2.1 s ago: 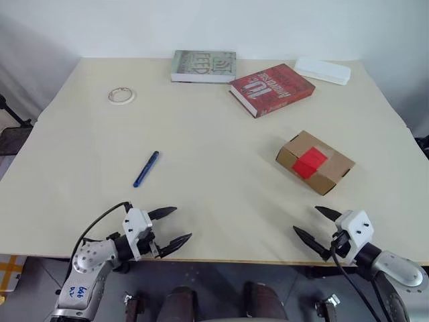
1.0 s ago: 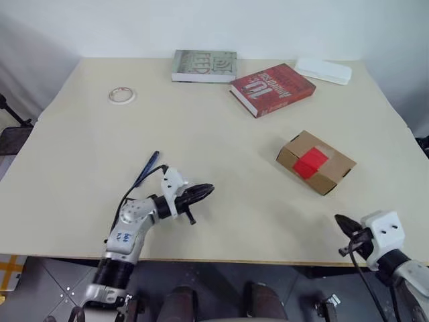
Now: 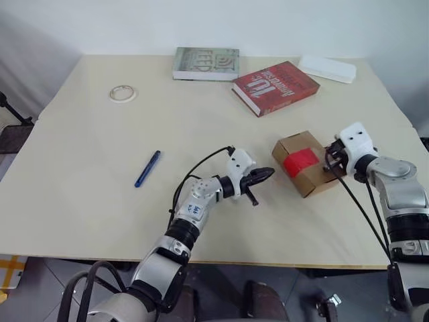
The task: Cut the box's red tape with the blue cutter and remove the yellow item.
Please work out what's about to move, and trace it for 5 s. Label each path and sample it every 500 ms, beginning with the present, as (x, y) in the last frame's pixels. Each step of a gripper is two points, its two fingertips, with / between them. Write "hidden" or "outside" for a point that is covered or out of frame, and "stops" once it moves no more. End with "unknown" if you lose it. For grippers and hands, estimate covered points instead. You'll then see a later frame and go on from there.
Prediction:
cardboard box with red tape: (308, 164) (291, 170) (279, 173) (272, 176) (277, 183) (284, 195) (280, 195) stops
left gripper: (274, 169)/(275, 171) (258, 174)/(259, 176) (240, 187)/(240, 189) (237, 195)/(237, 197) (244, 174)/(244, 176) (251, 170)/(251, 172) (211, 180)/(219, 192) (180, 181)/(196, 197) (160, 175)/(179, 188) (141, 168)/(162, 178) (138, 172)/(148, 177)
right gripper: (330, 152)/(328, 154) (328, 153)/(326, 155) (335, 146)/(333, 148) (324, 153)/(323, 155) (310, 191)/(310, 193) (321, 216)/(320, 218) (347, 171)/(333, 181) (346, 145)/(325, 163) (339, 144)/(321, 170) (333, 144)/(318, 176) (336, 139)/(321, 173)

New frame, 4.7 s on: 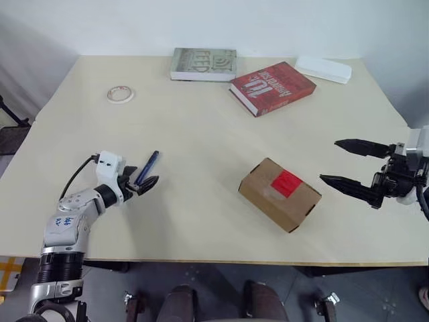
blue cutter: (145, 169) (142, 168) (166, 197) (187, 224) (192, 228) (192, 228) (191, 227) (187, 206) (203, 173) (210, 165) (212, 163)
left gripper: (137, 167)/(159, 176) (138, 176)/(141, 178) (157, 201)/(159, 206) (175, 225)/(176, 231) (181, 228)/(182, 234) (182, 227)/(184, 234) (182, 226)/(183, 233) (177, 206)/(179, 212) (191, 177)/(194, 183) (198, 168)/(200, 175) (200, 165)/(203, 173)
right gripper: (334, 142)/(320, 176) (338, 137)/(322, 170) (291, 148)/(279, 183) (240, 168)/(234, 196) (221, 200)/(222, 218) (211, 213)/(216, 228) (201, 215)/(206, 228) (207, 182)/(205, 203) (217, 153)/(206, 176) (213, 158)/(202, 175) (208, 162)/(204, 170)

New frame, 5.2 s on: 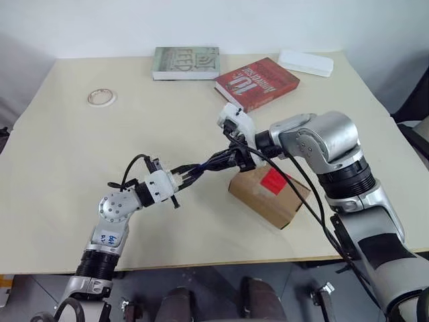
cardboard box with red tape: (269, 192) (269, 192) (280, 195) (280, 195) (279, 193) (279, 192) (278, 191) (278, 191) (279, 195) stops
blue cutter: (212, 162) (241, 135) (292, 126) (316, 140) (304, 166) (304, 164) (305, 161) (306, 160) (313, 166) stops
left gripper: (200, 164)/(204, 172) (152, 170)/(170, 194) (231, 160)/(243, 176) (261, 180)/(261, 183) (268, 180)/(268, 182) (268, 180)/(268, 182) (267, 179)/(267, 181) stops
right gripper: (206, 163)/(205, 168) (241, 134)/(240, 138) (288, 125)/(288, 130) (308, 139)/(308, 144) (297, 164)/(296, 168) (297, 162)/(297, 166) (298, 161)/(297, 165) (299, 159)/(298, 163) (305, 165)/(304, 170) stops

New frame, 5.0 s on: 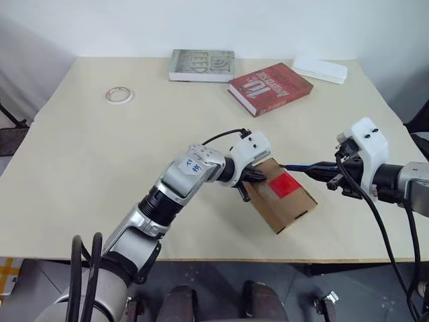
blue cutter: (312, 168) (318, 175) (322, 174) (322, 174) (321, 170) (321, 170) (324, 173) (326, 176) (324, 179) (323, 181) (327, 187)
right gripper: (304, 167)/(304, 171) (311, 174)/(310, 178) (314, 173)/(314, 177) (314, 173)/(313, 177) (314, 169)/(313, 173) (315, 169)/(314, 174) (317, 172)/(316, 177) (318, 176)/(317, 180) (318, 179)/(316, 183) (317, 182)/(314, 186) (321, 189)/(318, 193)

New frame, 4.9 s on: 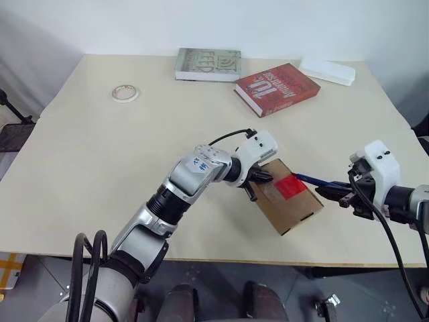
cardboard box with red tape: (283, 196) (284, 196) (285, 195) (280, 191) (277, 190) (276, 192) (244, 195) (235, 196) (233, 197) (234, 198) (240, 199)
blue cutter: (324, 183) (342, 201) (387, 152) (355, 186) (353, 189) (353, 189) (353, 189) (353, 189) (353, 189) hidden (353, 189)
left gripper: (273, 177)/(273, 179) (273, 177)/(273, 179) (273, 175)/(273, 177) (272, 138)/(272, 140) (236, 158)/(236, 160) (244, 179)/(244, 181) (223, 183)/(223, 185) (217, 176)/(217, 178) (216, 168)/(216, 170) (232, 174)/(232, 176) (238, 185)/(238, 187)
right gripper: (317, 185)/(314, 189) (335, 203)/(332, 208) (379, 155)/(376, 160) (355, 188)/(349, 192) (364, 172)/(344, 181) (309, 180)/(305, 184) (266, 192)/(266, 195) (269, 182)/(263, 192) (283, 167)/(269, 187) (277, 156)/(259, 180) (282, 162)/(267, 183)

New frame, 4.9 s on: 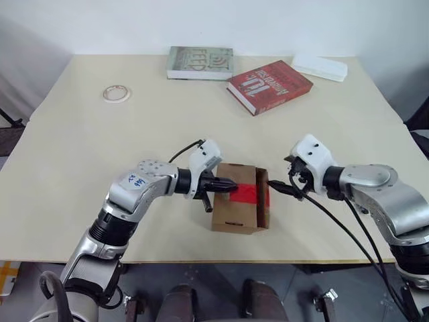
cardboard box with red tape: (239, 199) (242, 199) (244, 200) (238, 199) (240, 190) (248, 177) (257, 163) (254, 157) (254, 162) (261, 183) (265, 188)
blue cutter: (353, 189) (353, 189) (353, 189) (345, 188) (344, 188) (349, 189) (354, 190) stops
left gripper: (237, 185)/(237, 187) (239, 184)/(239, 187) (241, 184)/(241, 186) (237, 182)/(237, 184) (236, 176)/(236, 178) (237, 166)/(237, 168) (238, 157)/(238, 159) (240, 147)/(240, 149) (227, 155)/(227, 158) (221, 178)/(221, 180) (219, 170)/(219, 172)
right gripper: (284, 158)/(267, 182) (276, 176)/(266, 188) (268, 193)/(265, 195) (253, 196)/(251, 197) (253, 186)/(251, 187) (261, 166)/(260, 168) (269, 147)/(268, 149) (270, 140)/(269, 142) (281, 148)/(281, 150) (288, 171)/(287, 173) (288, 175)/(288, 177)

